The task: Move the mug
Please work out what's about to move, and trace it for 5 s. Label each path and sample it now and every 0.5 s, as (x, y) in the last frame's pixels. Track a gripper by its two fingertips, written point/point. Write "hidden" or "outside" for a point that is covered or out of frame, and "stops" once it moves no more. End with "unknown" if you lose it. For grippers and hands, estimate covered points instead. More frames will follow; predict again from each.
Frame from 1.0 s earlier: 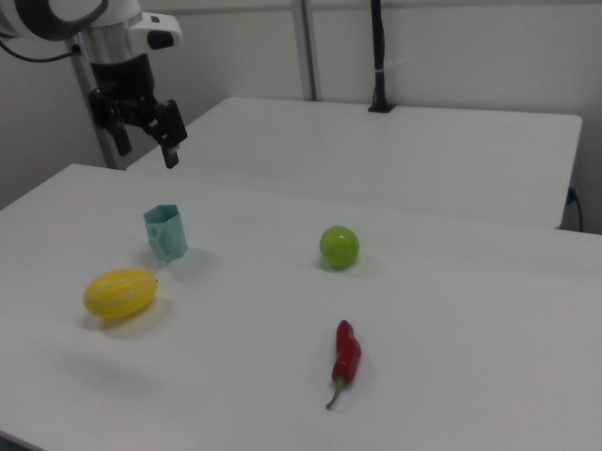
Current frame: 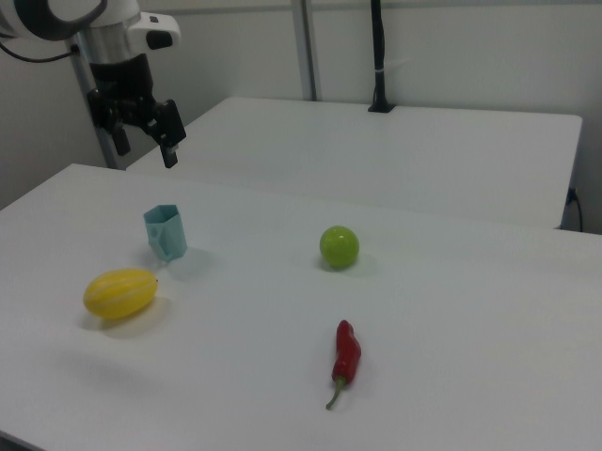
teal faceted mug: (166, 233) (166, 233) (166, 233) (166, 233) (166, 233) (166, 233) (167, 232) (168, 231) (170, 230) (170, 216) (169, 197)
gripper: (172, 165)/(129, 154) (170, 169)/(124, 162) (173, 168)/(127, 165) (173, 182)/(131, 179) (175, 205)/(136, 202) (178, 228)/(140, 227) (180, 248)/(147, 248) (173, 254)/(153, 254) (167, 255)/(158, 255) (166, 254)/(157, 254) (166, 222)/(157, 222)

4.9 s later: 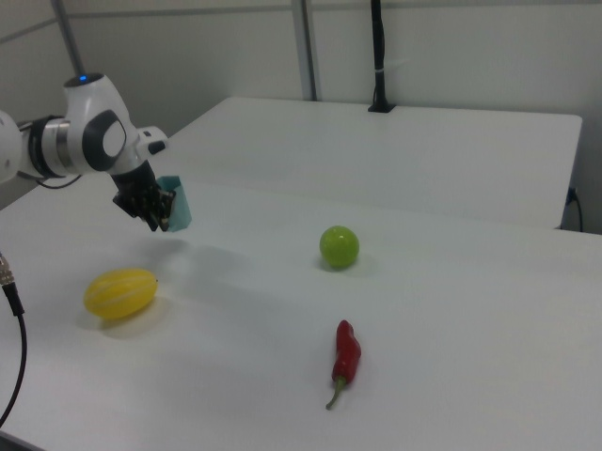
teal faceted mug: (170, 204) (163, 164) (160, 173) (161, 189) (177, 236) (192, 282) (205, 314) (212, 322) stops
gripper: (167, 229)/(158, 229) (155, 191)/(145, 191) (147, 185)/(136, 185) (148, 215)/(136, 214) (160, 277)/(148, 276) (179, 323)/(167, 321) (199, 352)/(188, 350) (209, 355)/(195, 352) (224, 355)/(179, 346) (217, 324)/(170, 314) (171, 213)/(126, 198)

